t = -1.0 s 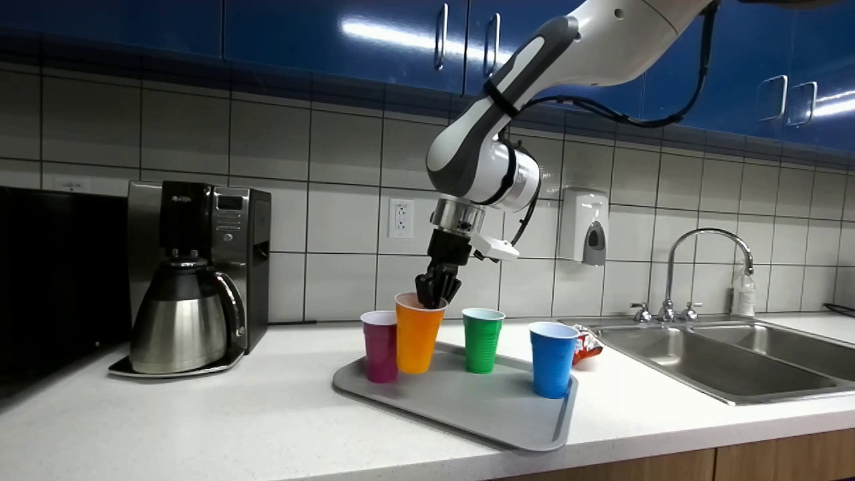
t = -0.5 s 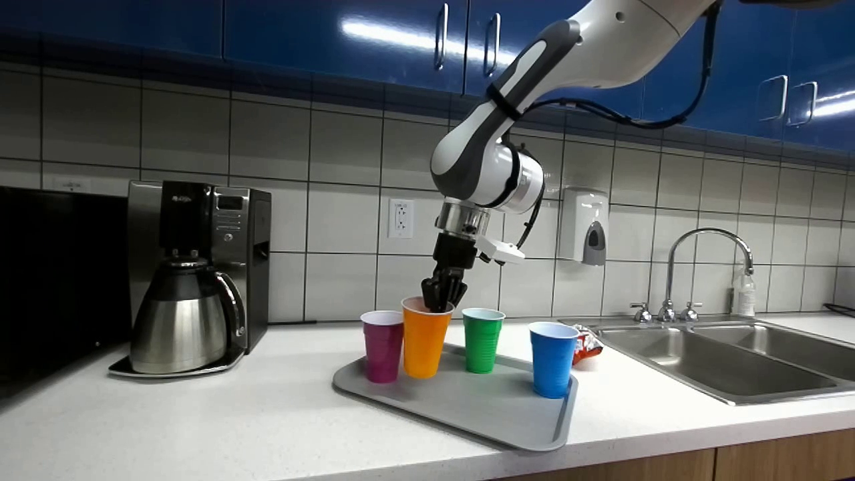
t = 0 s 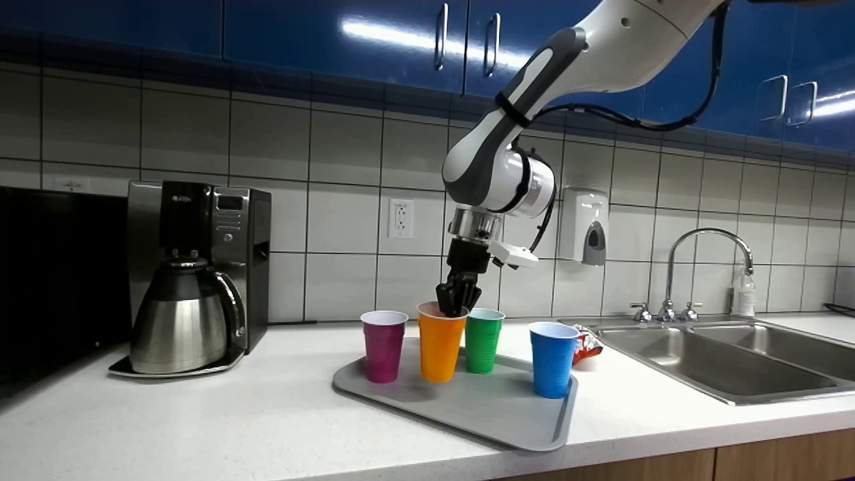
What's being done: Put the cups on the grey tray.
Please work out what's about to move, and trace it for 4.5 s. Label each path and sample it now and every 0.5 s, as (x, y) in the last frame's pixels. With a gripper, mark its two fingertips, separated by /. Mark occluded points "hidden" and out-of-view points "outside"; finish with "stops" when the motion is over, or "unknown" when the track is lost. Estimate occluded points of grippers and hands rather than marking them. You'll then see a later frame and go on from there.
orange plastic cup: (441, 342) (449, 353) (453, 360) (455, 366) stops
gripper: (450, 336)/(449, 336) (458, 347)/(458, 347) (464, 352)/(464, 353) (474, 353)/(465, 357) (482, 344)/(463, 352) (479, 321)/(460, 329) (478, 295)/(459, 302) (502, 278)/(477, 288) (527, 279)/(499, 288) (557, 275)/(524, 283)

